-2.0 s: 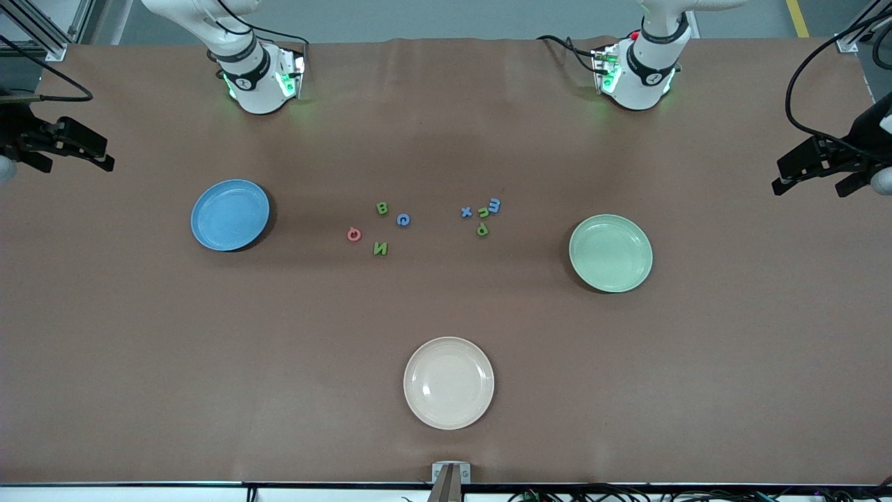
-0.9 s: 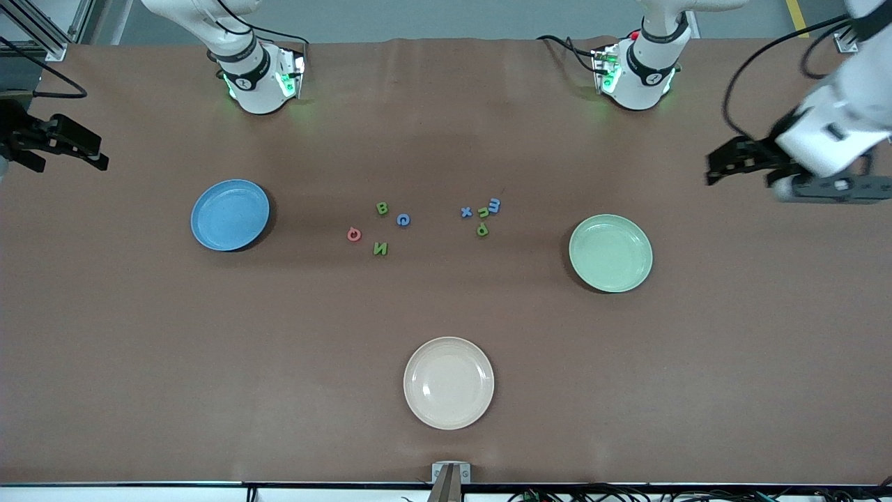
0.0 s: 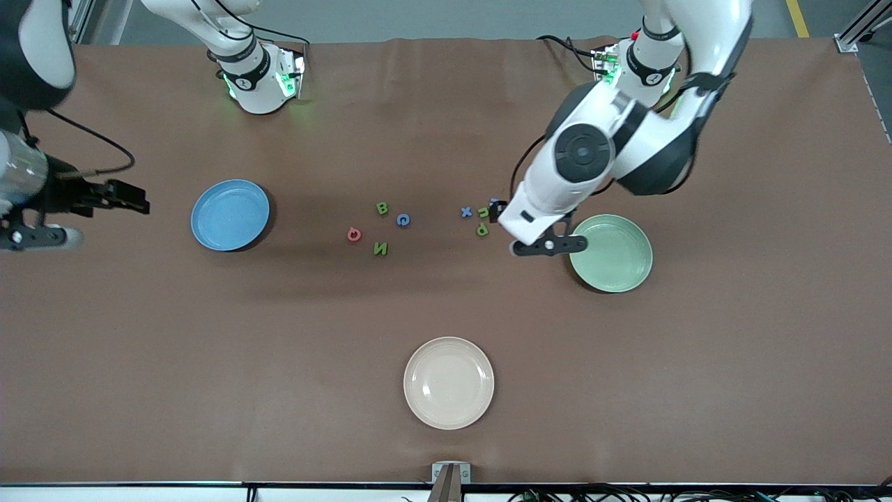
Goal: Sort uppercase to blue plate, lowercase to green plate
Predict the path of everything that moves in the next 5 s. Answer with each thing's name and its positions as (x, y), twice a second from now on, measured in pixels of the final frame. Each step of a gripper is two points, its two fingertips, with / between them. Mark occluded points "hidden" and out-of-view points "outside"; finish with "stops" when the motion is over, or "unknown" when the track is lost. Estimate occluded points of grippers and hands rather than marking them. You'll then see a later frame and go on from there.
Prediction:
robot's left gripper: (501, 223)/(544, 219) (468, 247)/(504, 238) (458, 250)/(492, 241) (464, 243)/(495, 234) (468, 239)/(490, 233) (468, 235)/(489, 230) (471, 233)/(486, 229) (474, 232)/(483, 229) (488, 229)/(498, 226) (538, 239)/(549, 237) (586, 247)/(597, 246)
robot's right gripper: (95, 212)/(147, 209) (191, 252)/(237, 243) (259, 258)/(298, 246) (282, 260)/(319, 248) (316, 251)/(350, 243) (323, 247)/(356, 239) (335, 245)/(366, 236) (335, 242)/(364, 234) (337, 241)/(363, 234) (345, 239)/(358, 236) (318, 240)/(331, 236)

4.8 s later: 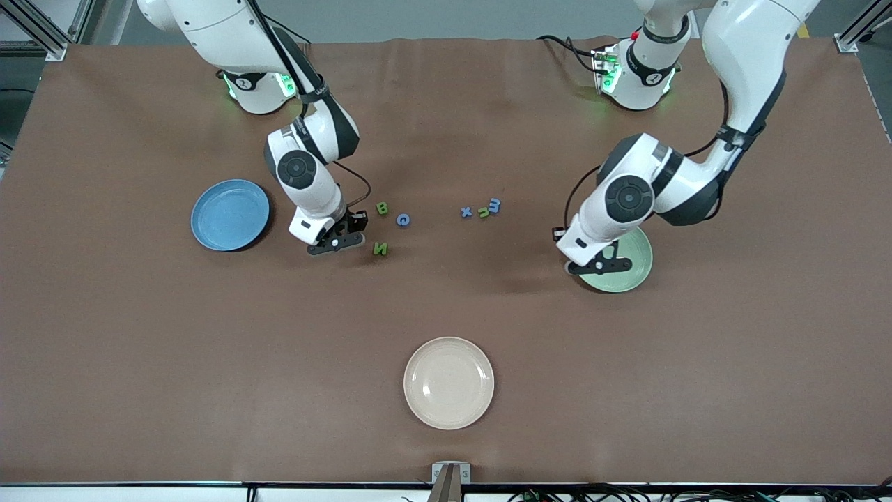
robot's left gripper: (568, 241)/(579, 240) (586, 244)/(597, 244) (586, 241)/(600, 241) (568, 241)/(604, 244) (521, 228)/(557, 237) (485, 199)/(517, 216) (474, 190)/(503, 208) (477, 197)/(504, 214) (477, 204)/(503, 219) stops
robot's right gripper: (342, 239)/(355, 235) (282, 237)/(295, 231) (228, 208)/(241, 203) (215, 210)/(241, 201) (230, 207)/(267, 199) (264, 204)/(303, 201) (288, 220)/(327, 219) (344, 241)/(379, 241) (362, 249)/(393, 251) (366, 252)/(392, 253) (373, 252)/(389, 253)

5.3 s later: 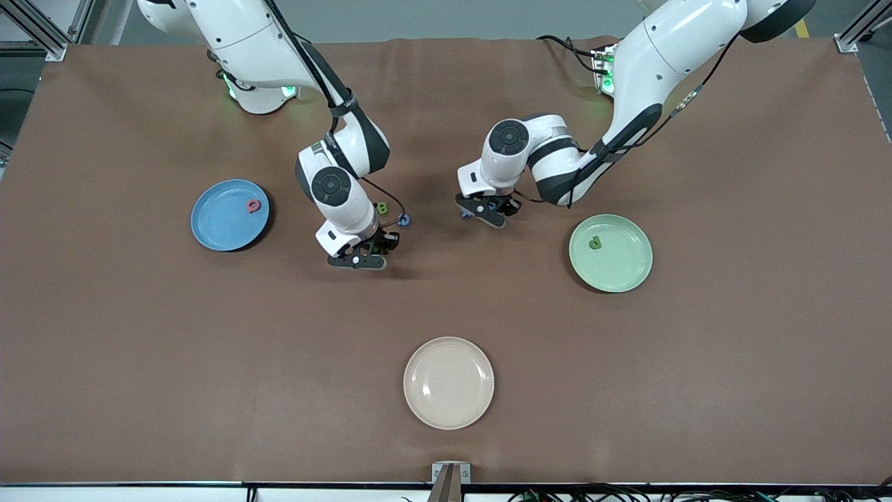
green letter N: (379, 248) hidden hidden hidden (223, 224) hidden (223, 224) stops
robot's left gripper: (485, 206)/(494, 212) (491, 208)/(500, 213) (525, 214)/(534, 219) (581, 238)/(591, 242) (614, 249)/(624, 253) (606, 245)/(628, 254) (572, 238)/(608, 248) (510, 223)/(547, 222) (476, 217)/(511, 212) (468, 222)/(499, 217) (471, 227)/(495, 222)
robot's right gripper: (374, 251)/(386, 251) (324, 244)/(338, 244) (251, 235)/(264, 232) (202, 220)/(217, 215) (200, 216)/(236, 207) (260, 203)/(296, 196) (314, 211)/(349, 200) (336, 223)/(369, 213) (352, 215)/(385, 207) (359, 213)/(388, 205) (361, 215)/(387, 208)

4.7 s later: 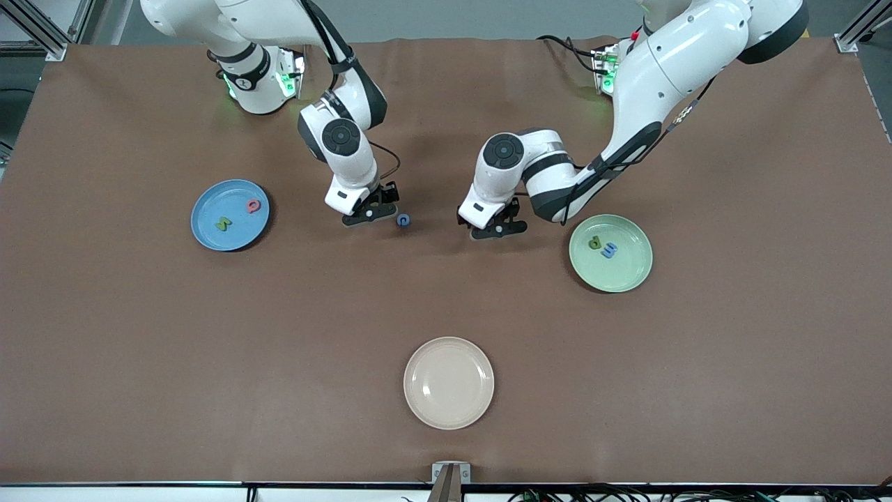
robot's left gripper: (468, 225)/(498, 220) (472, 226)/(494, 222) (473, 226)/(492, 222) (471, 223)/(490, 219) (473, 219)/(484, 217) (474, 219)/(484, 217) (509, 226)/(519, 224) (570, 237)/(581, 236) (614, 240)/(625, 239) (618, 245)/(629, 245) (618, 244)/(633, 244)
robot's right gripper: (360, 214)/(388, 206) (364, 215)/(386, 209) (371, 215)/(380, 212) (319, 222)/(329, 219) (263, 217)/(273, 212) (218, 208)/(229, 202) (214, 207)/(247, 196) (289, 190)/(327, 189) (358, 190)/(395, 195) (382, 225)/(416, 228) (386, 221)/(420, 224)

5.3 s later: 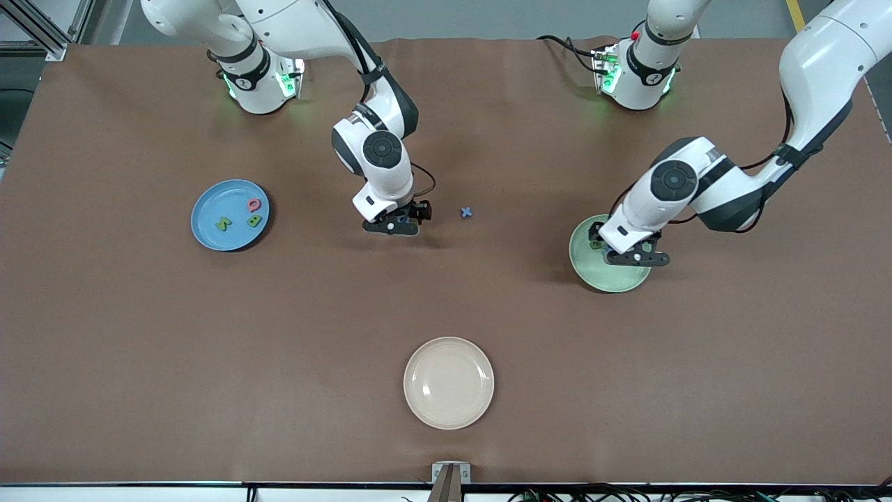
robot's left gripper: (598, 242)/(631, 243) (519, 222)/(555, 220) (472, 214)/(506, 207) (458, 214)/(491, 207) (453, 213)/(484, 206) (457, 210)/(477, 206) (457, 211)/(472, 208) (458, 214)/(470, 211) (459, 216)/(468, 214) (467, 228)/(476, 226) (522, 235)/(532, 233)
robot's right gripper: (386, 219)/(419, 221) (390, 219)/(415, 221) (394, 220)/(407, 221) (327, 221)/(341, 220) (249, 207)/(262, 203) (215, 201)/(226, 196) (210, 204)/(235, 194) (204, 206)/(237, 194) (200, 210)/(233, 198) (173, 204)/(211, 197) (128, 197)/(171, 196)

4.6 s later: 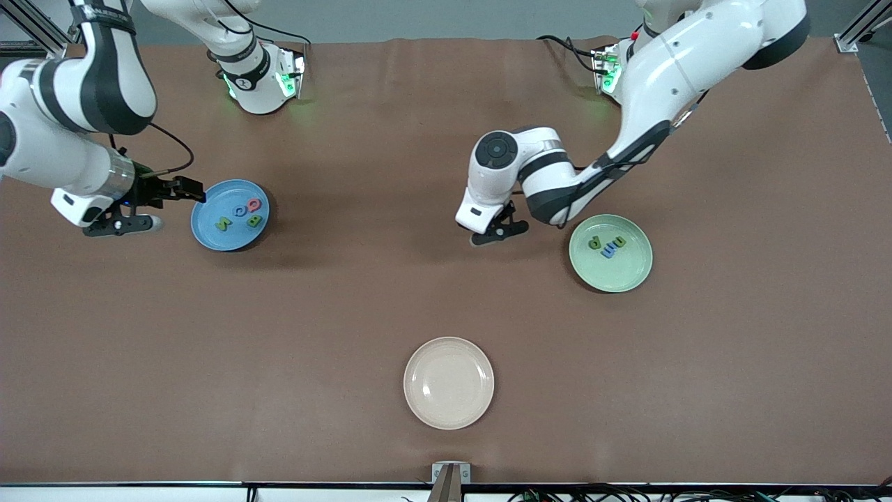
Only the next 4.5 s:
robot's left gripper: (475, 229)/(485, 227) (536, 237)/(547, 235) (597, 247)/(608, 246) (616, 266)/(626, 265) (614, 269)/(624, 268) (604, 269)/(636, 266) (603, 270)/(639, 267) (605, 272)/(640, 269) (614, 262)/(649, 263) (632, 253)/(667, 259)
robot's right gripper: (164, 204)/(204, 198) (110, 196)/(157, 195) (61, 221)/(115, 222) (51, 222)/(107, 223) (65, 211)/(119, 212) (50, 190)/(107, 191) (50, 190)/(106, 190) (43, 189)/(99, 190) (45, 183)/(103, 182) (43, 169)/(101, 169)

